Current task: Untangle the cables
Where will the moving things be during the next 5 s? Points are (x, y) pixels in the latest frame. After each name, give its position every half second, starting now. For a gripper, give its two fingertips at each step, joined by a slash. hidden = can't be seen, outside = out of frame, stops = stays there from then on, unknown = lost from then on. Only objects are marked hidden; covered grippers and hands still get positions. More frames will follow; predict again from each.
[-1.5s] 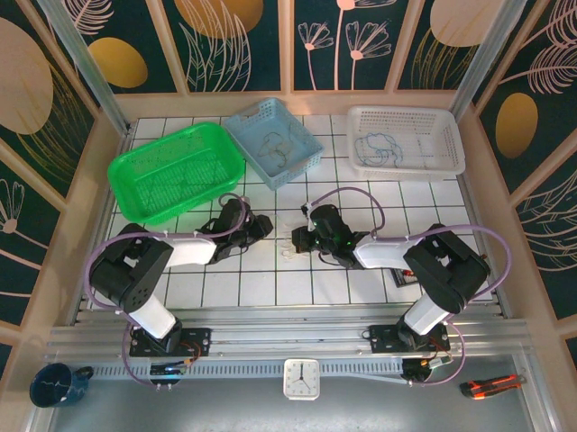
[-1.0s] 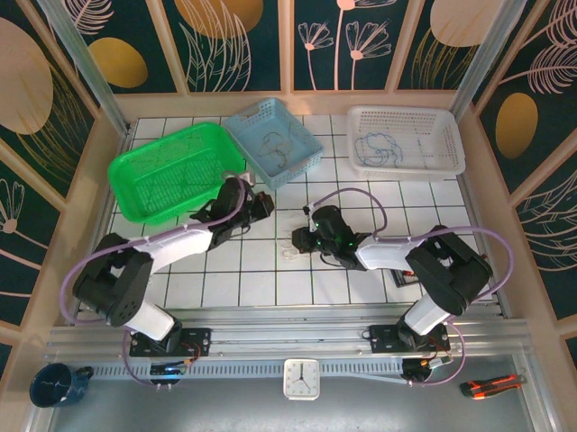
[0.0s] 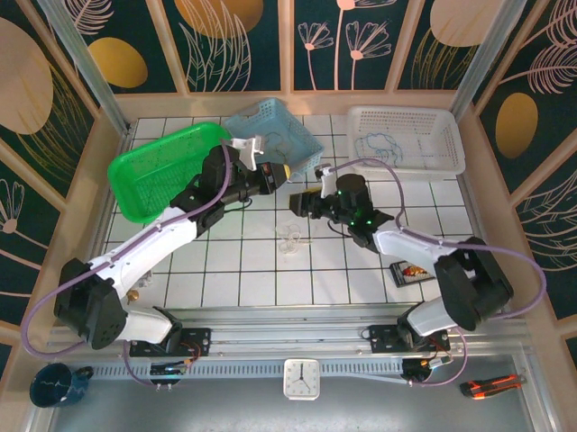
thin white cable: (290, 239) (278, 172) (265, 106) (247, 111) (200, 155) (185, 175) (197, 175) stops
thin white cable: (290, 229) (294, 223) (298, 218) (297, 215) stops
thin white cable: (292, 229) (296, 224) (299, 219) (299, 216) stops
robot's left gripper: (287, 170)/(287, 170) (290, 138)/(290, 138) (273, 41)/(273, 41) (211, 53)/(211, 53) (171, 106)/(171, 106) (152, 141)/(180, 126) (164, 135)/(192, 123) (236, 199)/(262, 195) (240, 203)/(266, 197) stops
robot's right gripper: (290, 197)/(304, 193) (287, 197)/(293, 197) (290, 209)/(294, 209) (290, 213)/(299, 214) (293, 206)/(304, 206) (299, 213)/(313, 213) (305, 218)/(319, 218) (317, 216)/(327, 217) (306, 239)/(316, 238) (305, 233)/(311, 233) (306, 215)/(306, 215)

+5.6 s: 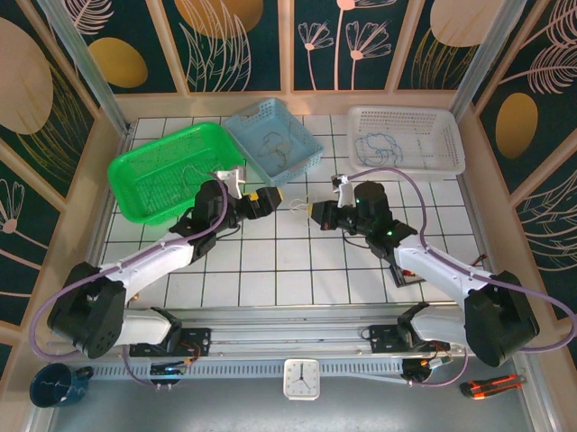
thin white cable: (298, 206) (298, 212) (298, 214) (299, 208) (300, 203) (300, 197) (290, 184) (283, 181) (286, 182) (290, 183) (291, 183)
thin white cable: (300, 207) (300, 212) (300, 215) (301, 209) (301, 203) (301, 197) (291, 183) (285, 179) (287, 178) (292, 177) (295, 177)
robot's left gripper: (258, 196)/(280, 192) (271, 209)/(290, 207) (284, 210)/(294, 208) (286, 213)/(286, 213) (275, 217)/(287, 215) (286, 230)/(301, 233) (290, 213)/(306, 218) (291, 210)/(303, 213) (300, 207)/(300, 207) (296, 211)/(308, 215) (297, 202)/(311, 205)
robot's right gripper: (310, 208)/(310, 208) (307, 211)/(307, 211) (303, 213)/(303, 213) (302, 204)/(302, 204) (309, 196)/(309, 196) (309, 192)/(309, 192) (296, 181)/(296, 181) (286, 183)/(286, 183) (288, 180)/(288, 180) (296, 174)/(296, 174) (288, 182)/(288, 182)

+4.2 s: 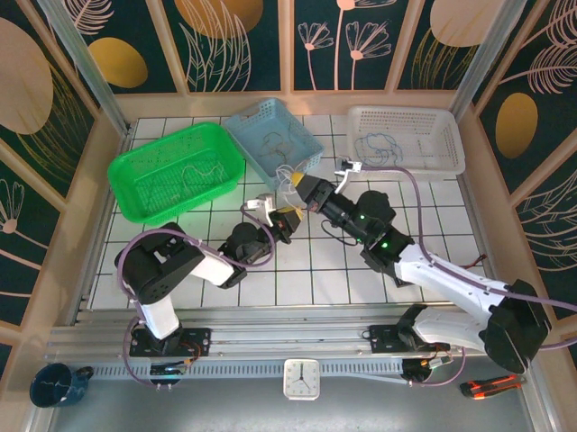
thin white cable: (288, 183) (290, 183) (292, 183) (294, 184) (288, 190) (282, 196) (264, 183) (228, 143) (192, 102) (184, 119) (176, 137)
thin white cable: (289, 177) (293, 177) (297, 177) (300, 176) (300, 197) (300, 218) (302, 231) (307, 234) (313, 237) stops
robot's left gripper: (299, 209)/(300, 209) (297, 209)/(310, 214) (301, 200)/(308, 202) (295, 211)/(295, 211) (273, 205)/(273, 205) (272, 165)/(272, 165) (246, 113)/(246, 113) (202, 56)/(202, 56) (153, 42)/(153, 42) (142, 45)/(142, 45) (149, 68)/(149, 68)
robot's right gripper: (294, 176)/(294, 176) (295, 176)/(295, 176) (287, 183)/(287, 183) (316, 164)/(316, 164) (331, 203)/(331, 203) (320, 244)/(320, 244) (323, 250)/(323, 250) (326, 249)/(326, 249) stops

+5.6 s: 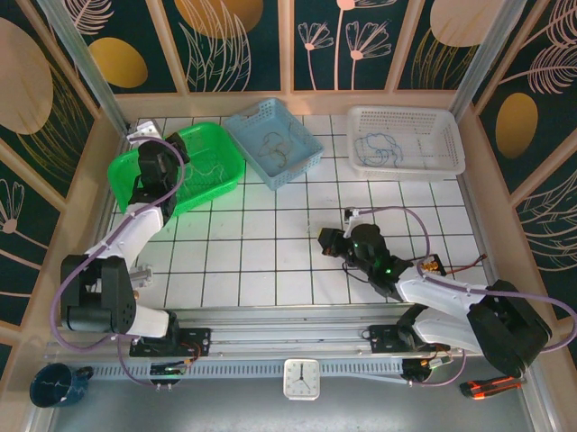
thin white cable: (314, 231) (312, 227) (323, 207) (304, 197) (306, 199) (306, 200) (311, 203) (309, 203) (305, 201) (303, 197) (302, 189)
robot's left gripper: (160, 140)/(170, 135) (156, 136)/(186, 123) (240, 185)/(261, 178) (277, 193)/(290, 188) (287, 189)/(298, 186) (297, 191)/(297, 191) (282, 169)/(282, 169) (262, 127)/(262, 127) (264, 190)/(277, 186) (276, 197)/(287, 192) (285, 188)/(294, 184)
robot's right gripper: (320, 231)/(320, 231) (319, 229)/(319, 229) (330, 213)/(330, 213) (322, 203)/(322, 203) (320, 203)/(320, 203) (320, 202)/(320, 202) (334, 207)/(334, 207) (325, 229)/(325, 229) (322, 206)/(322, 206) (317, 200)/(317, 200) (317, 198)/(317, 198)

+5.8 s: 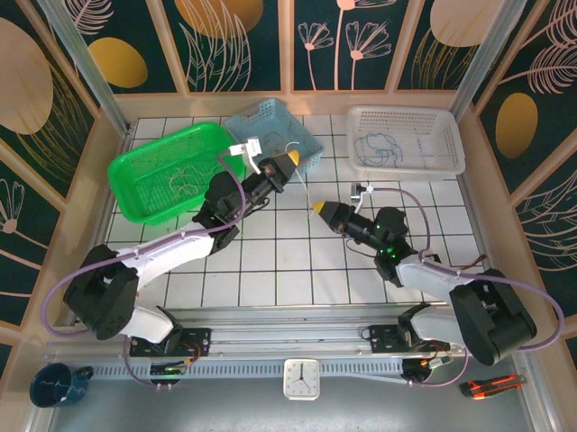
thin white cable: (302, 177) (310, 164) (311, 161) (311, 161) (290, 126) (272, 88) (239, 121) (206, 154) (186, 175) stops
robot's left gripper: (295, 152)/(295, 152) (301, 135)/(301, 135) (301, 135)/(301, 135) (301, 135)/(301, 135) (282, 97)/(282, 97) (255, 58)/(255, 58) (193, 70)/(193, 70) (171, 118)/(171, 118) (158, 141)/(187, 130) (168, 147)/(197, 140) (167, 192)/(199, 187)
robot's right gripper: (315, 206)/(315, 206) (314, 207)/(320, 211) (314, 202)/(322, 204) (307, 201)/(315, 202) (317, 216)/(317, 216) (315, 222)/(318, 223) (316, 211)/(326, 214) (329, 207)/(340, 209) (338, 203)/(350, 206) (346, 200)/(371, 205) (381, 189)/(410, 202)

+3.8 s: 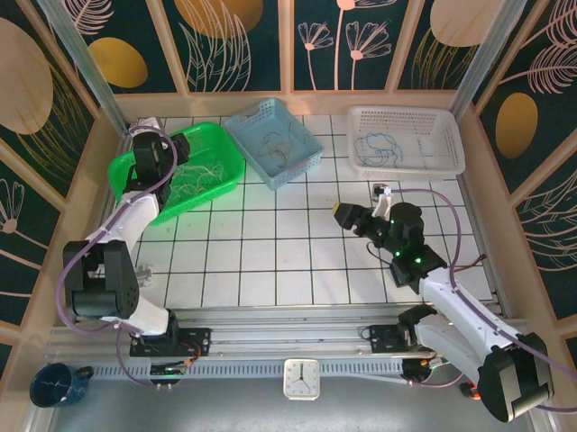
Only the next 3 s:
robot's left gripper: (165, 142)/(178, 137) (157, 131)/(186, 121) (173, 176)/(204, 172) (159, 193)/(192, 187) (153, 200)/(186, 194) (155, 194)/(187, 191) (157, 194)/(189, 191)
robot's right gripper: (335, 206)/(347, 209) (341, 202)/(361, 205) (365, 193)/(392, 203) (395, 193)/(427, 205) (394, 193)/(426, 201) (392, 190)/(423, 194) (390, 191)/(420, 194)

